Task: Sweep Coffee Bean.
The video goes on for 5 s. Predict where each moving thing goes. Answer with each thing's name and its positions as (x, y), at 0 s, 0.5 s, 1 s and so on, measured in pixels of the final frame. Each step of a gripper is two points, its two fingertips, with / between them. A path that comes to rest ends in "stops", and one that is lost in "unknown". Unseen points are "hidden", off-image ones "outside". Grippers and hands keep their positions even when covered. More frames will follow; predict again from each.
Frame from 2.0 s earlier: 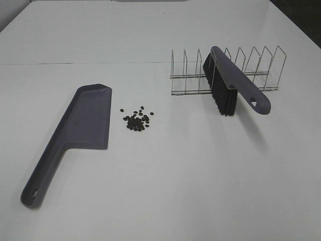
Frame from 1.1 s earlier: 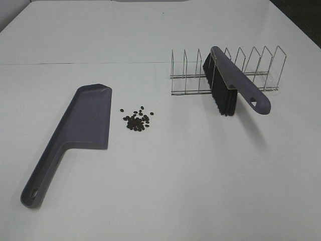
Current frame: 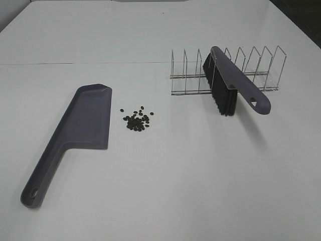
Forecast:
left gripper: outside outside outside outside outside outside outside outside (30, 171)/(72, 168) (31, 171)/(67, 169) (35, 169)/(58, 170)

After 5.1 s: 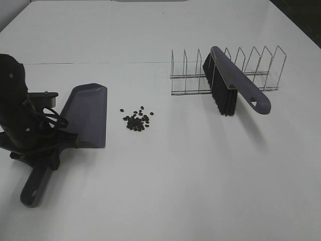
dark gray dustpan: (71, 133) (72, 133) (72, 133) (72, 133) (72, 133) (72, 133) (72, 133) (72, 133) (72, 133) (69, 135) (62, 133)
gray hand brush with black bristles: (232, 83) (232, 83) (232, 83) (232, 83) (232, 83) (230, 83) (228, 83) (228, 83) (239, 77) (257, 45) (280, 41)
left gripper: (37, 169)/(55, 170) (37, 169)/(55, 170) (37, 169)/(55, 170) (37, 169)/(55, 170) (37, 169)/(55, 170) (37, 169)/(55, 170) (37, 169)/(55, 170) (37, 169)/(55, 170) (37, 169)/(55, 170) (32, 170)/(51, 173) (19, 169)/(38, 172)
right gripper: outside outside outside (280, 25)/(310, 24) (224, 36)/(261, 34) (222, 51)/(252, 50) (220, 67)/(244, 66) (219, 80)/(237, 79) (224, 75)/(244, 72) (237, 43)/(261, 39) (256, 38)/(284, 33)

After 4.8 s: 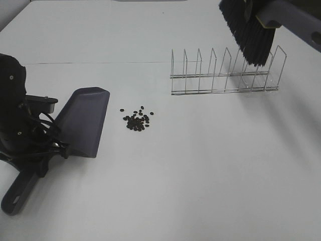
dark gray dustpan: (65, 138) (58, 125) (60, 117) (73, 124) (76, 128) (77, 130) (77, 132) stops
gray hand brush with black bristles: (271, 24) (292, 66) (280, 101) (241, 124) (197, 126) (165, 130) (138, 129) (122, 128) (116, 123) (120, 102) (140, 63)
pile of coffee beans: (136, 121) (136, 121) (136, 121) (136, 121) (136, 121) (135, 122) (120, 122) (97, 121) hidden (82, 126) (81, 126)
left gripper: (23, 174)/(42, 177) (12, 161)/(31, 165) (15, 147)/(34, 152) (27, 154)/(45, 159) (30, 157)/(47, 162) (32, 161)/(50, 166) (32, 163)/(50, 168) (32, 164)/(50, 169) (32, 164)/(50, 170) (32, 165)/(50, 170) (33, 166)/(52, 171)
right gripper: (247, 21)/(273, 16) (270, 63)/(301, 57) (258, 100)/(283, 95) (214, 119)/(234, 112) (171, 121)/(188, 114) (142, 125)/(159, 118) (118, 124)/(136, 118) (102, 120)/(120, 114) (97, 115)/(115, 109) (101, 101)/(120, 94) (121, 65)/(140, 56)

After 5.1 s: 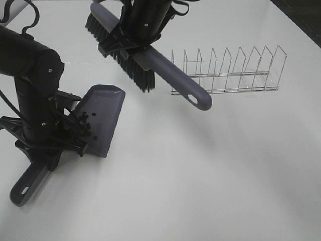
dark gray dustpan: (78, 134) (81, 132) (86, 127) (89, 124) (90, 125) (90, 125) (88, 125) (86, 125) stops
gray hand brush with black bristles: (143, 57) (215, 40) (266, 54) (282, 130) (282, 136) (281, 136) (272, 128) (263, 119) (254, 110) (251, 106) (248, 102)
pile of coffee beans: (81, 126) (83, 124) (86, 118) (89, 117) (90, 118) (90, 118) (88, 118) (86, 118) stops
left gripper: (34, 166)/(52, 171) (37, 163)/(55, 168) (49, 162)/(68, 165) (55, 160)/(74, 162) (57, 162)/(76, 163) (57, 162)/(76, 163) (54, 161)/(73, 163) (51, 160)/(70, 162) (48, 159)/(68, 161) stops
right gripper: (124, 60)/(143, 51) (182, 38)/(206, 29) (240, 57)/(268, 50) (258, 129)/(283, 122) (257, 135)/(282, 128) (256, 135)/(281, 128) (250, 125)/(274, 119) (243, 116)/(266, 110) (237, 106)/(257, 101) (236, 100)/(255, 96) (235, 94)/(254, 91)

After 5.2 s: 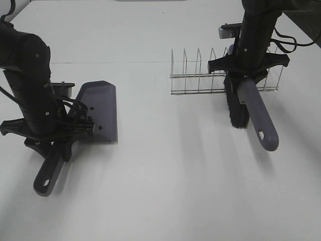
dark gray dustpan: (83, 125) (83, 125) (83, 125) (83, 125) (83, 125) (83, 125) (83, 125) (81, 123) (80, 121) (78, 119) (63, 103)
gray hand brush with black bristles: (247, 100) (247, 96) (246, 92) (244, 83) (241, 77) stops
pile of coffee beans: (83, 118) (83, 118) (83, 118) (83, 118) (83, 118) (83, 118) (83, 118) (82, 116) (81, 114) (79, 112) (64, 97)
left gripper: (47, 159)/(67, 162) (47, 159)/(67, 162) (47, 159)/(66, 162) (46, 159)/(66, 162) (46, 159)/(66, 162) (46, 159)/(66, 162) (46, 159)/(66, 162) (44, 157)/(64, 160) (42, 155)/(62, 157) (39, 152)/(60, 155) (28, 139)/(48, 140)
right gripper: (234, 92)/(253, 88) (234, 89)/(253, 86) (234, 86)/(252, 83) (232, 78)/(250, 76) (230, 74)/(248, 71) (209, 75)/(252, 74) (215, 38)/(258, 40) (240, 55)/(278, 57) (267, 81)/(299, 81) (295, 106)/(320, 106) (302, 113)/(320, 113)

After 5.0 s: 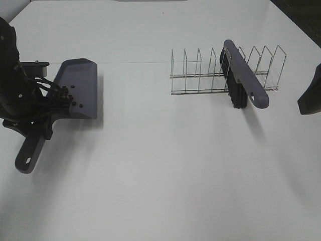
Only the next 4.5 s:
dark gray dustpan: (63, 103) (71, 114) stops
pile of coffee beans: (64, 97) (70, 109) (72, 112) stops
left gripper: (28, 139)/(48, 140) (35, 148)/(54, 149) (34, 149)/(59, 150) (22, 138)/(58, 139) (0, 96)/(37, 98) outside outside outside outside outside
right gripper: (302, 113)/(320, 113) (302, 113)/(320, 113) (301, 113)/(320, 113) (302, 115)/(320, 115) (304, 120)/(320, 120) outside outside outside outside outside

